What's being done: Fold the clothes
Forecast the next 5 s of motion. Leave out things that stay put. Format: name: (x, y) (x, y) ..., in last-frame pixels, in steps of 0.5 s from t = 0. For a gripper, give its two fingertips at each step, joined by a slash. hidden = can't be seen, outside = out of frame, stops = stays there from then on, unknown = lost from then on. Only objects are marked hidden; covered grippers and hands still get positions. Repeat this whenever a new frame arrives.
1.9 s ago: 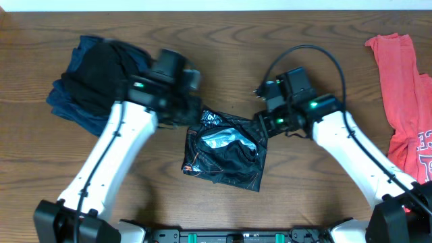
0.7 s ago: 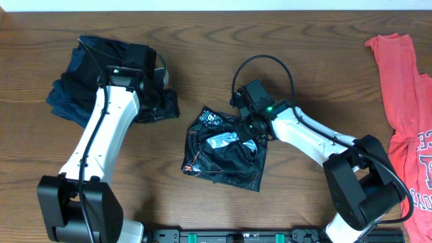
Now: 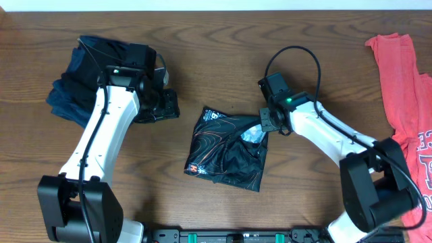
robot's left gripper: (162, 115)/(178, 113) (162, 115)/(178, 113) (162, 117)/(178, 114) (162, 117)/(178, 114) (161, 117)/(178, 114) (161, 117)/(178, 114) (161, 117)/(178, 114) (160, 117)/(179, 114) (173, 111)/(195, 110) (194, 117)/(212, 118) (215, 125)/(223, 125)
robot's right gripper: (270, 121)/(277, 120) (253, 130)/(261, 127) (233, 154)/(237, 151) (253, 167)/(253, 167) (259, 165)/(262, 164) (251, 153)/(258, 151) (258, 161)/(258, 161) (263, 172)/(267, 171) (263, 163)/(268, 162) (271, 151)/(278, 151) (271, 152)/(279, 152)

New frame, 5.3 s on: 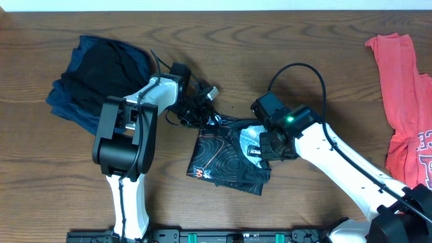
black patterned jersey: (230, 155) (189, 118) (147, 81) (131, 80) (115, 78) (105, 77) stops
robot's left gripper: (217, 128)/(218, 128) (174, 95)/(175, 95) (124, 57)/(125, 57) (71, 55)/(72, 55) (42, 70)/(76, 58) (98, 66)/(130, 59) (157, 102)/(188, 104) (132, 103)/(170, 106) (128, 129)/(166, 133) (129, 133)/(166, 137) (129, 133)/(166, 137)
robot's right gripper: (272, 152)/(279, 152) (275, 152)/(283, 152) (276, 151)/(284, 151) (277, 151)/(285, 150) (276, 149)/(284, 149) (245, 117)/(273, 118) (279, 92)/(310, 101) (321, 104)/(356, 118) (328, 138)/(364, 149) (327, 154)/(363, 166) (328, 157)/(364, 169)

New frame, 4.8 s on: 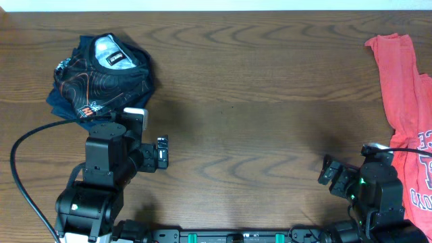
robot's left gripper: (129, 133)/(166, 137) (129, 133)/(166, 137) (129, 133)/(166, 138) (129, 134)/(166, 138) (129, 134)/(166, 138) (127, 134)/(165, 138) (117, 156)/(154, 155) (117, 131)/(154, 132) (121, 137)/(156, 137) stops
robot's right gripper: (327, 156)/(363, 168) (336, 151)/(371, 165) (328, 129)/(367, 131) (317, 135)/(353, 135) stops

